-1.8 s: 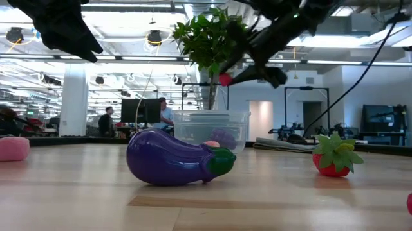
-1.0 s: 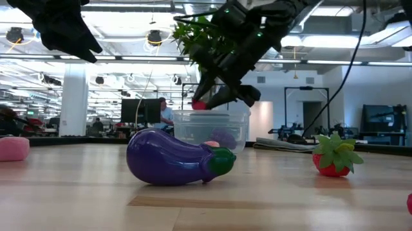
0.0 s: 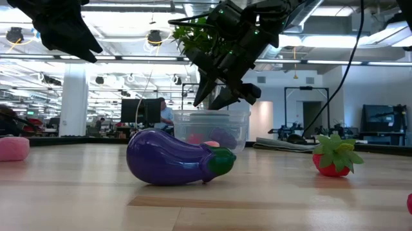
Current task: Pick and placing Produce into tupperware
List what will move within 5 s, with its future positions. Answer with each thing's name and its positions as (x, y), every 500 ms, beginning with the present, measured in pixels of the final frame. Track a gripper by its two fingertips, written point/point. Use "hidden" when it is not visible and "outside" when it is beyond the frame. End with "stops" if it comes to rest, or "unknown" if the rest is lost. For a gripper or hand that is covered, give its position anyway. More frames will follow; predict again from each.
small red toy fruit: (194, 139) (191, 140) (188, 140) stops
robot's left gripper: (96, 61)/(100, 52) (97, 61)/(100, 52) (97, 60)/(101, 51) (100, 57)/(106, 48) (103, 55)/(109, 45) (105, 51)/(112, 43) (105, 50)/(113, 42) (109, 48)/(117, 38) (112, 46)/(119, 36) (111, 47)/(117, 39) (110, 49)/(115, 41)
robot's right gripper: (196, 104)/(209, 112) (193, 98)/(207, 107) (197, 90)/(212, 98) (221, 56)/(234, 65) (277, 30)/(286, 37) outside/(356, 4) outside outside outside outside outside

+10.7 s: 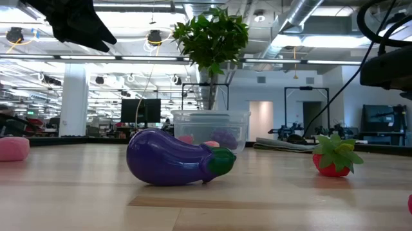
salmon pink toy fruit: hidden (400, 147) (355, 121) (300, 90) (244, 76) (233, 85) (222, 94) (220, 100) (220, 107) (203, 127) (192, 140)
robot's right gripper: outside (406, 146)/outside (342, 113)/(360, 122) (291, 81)/(305, 91) (229, 64)/(240, 74) (208, 73)/(217, 81) (211, 88)/(218, 95) (221, 100)/(228, 105) (220, 99)/(228, 105) (218, 98)/(229, 105) (228, 59)/(238, 71)

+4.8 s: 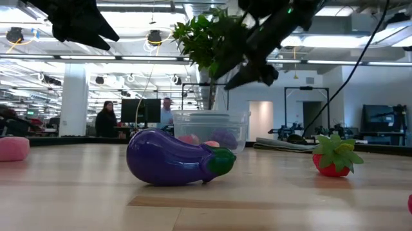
pink toy produce chunk: (12, 149) (12, 149) (12, 149) (12, 149) (12, 149) (12, 149) (9, 149) (7, 149) (21, 144) (60, 115) (101, 74)
robot's left gripper: (110, 48)/(117, 40) (107, 53)/(110, 45) (63, 73)/(38, 60) (48, 99)/(8, 90) (41, 141)/outside (28, 158)/outside (27, 158)/outside (25, 158)/outside (29, 156)/(6, 161) (72, 124)/(62, 124) (113, 75)/(112, 71)
robot's right gripper: (216, 77)/(227, 88) (257, 46)/(265, 61) (284, 35)/(290, 52) (321, 30)/(326, 46) (346, 23)/(351, 42) (348, 25)/(353, 43) (348, 25)/(353, 43) (348, 25)/(353, 43) (349, 25)/(353, 43) (349, 27)/(354, 44) (351, 30)/(355, 46)

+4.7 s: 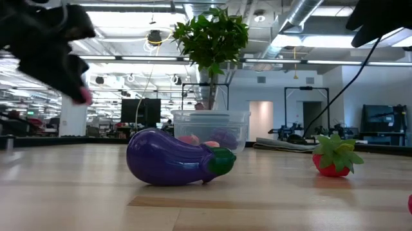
pink toy produce chunk: (82, 96) (115, 59) (148, 62) (176, 77) (194, 92) (203, 106) (196, 127) (192, 141) stops
robot's left gripper: (93, 102)/(87, 101) (123, 63)/(123, 58) (158, 62)/(160, 57) (181, 83)/(183, 79) (201, 95)/(205, 92) (207, 104)/(211, 102) (206, 105)/(210, 103) (206, 103)/(211, 100) (189, 78)/(190, 73) (153, 77)/(150, 70) (128, 93)/(122, 85)
robot's right gripper: (350, 28)/(354, 45) (350, 31)/(354, 46) (345, 32)/(350, 45) (345, 31)/(350, 45) (343, 31)/(348, 44) (339, 29)/(345, 43) (337, 28)/(343, 42) stops

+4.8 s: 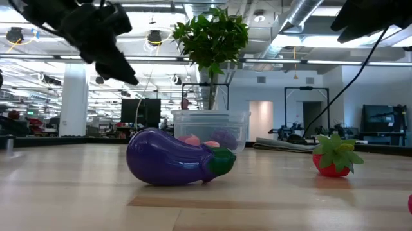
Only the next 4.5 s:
robot's left gripper: (137, 83)/(133, 74) (125, 94)/(117, 86) (139, 117)/(129, 111) (154, 133)/(144, 131) (159, 141)/(149, 139) (159, 141)/(148, 136) (158, 141)/(148, 134) (162, 143)/(154, 136) stops

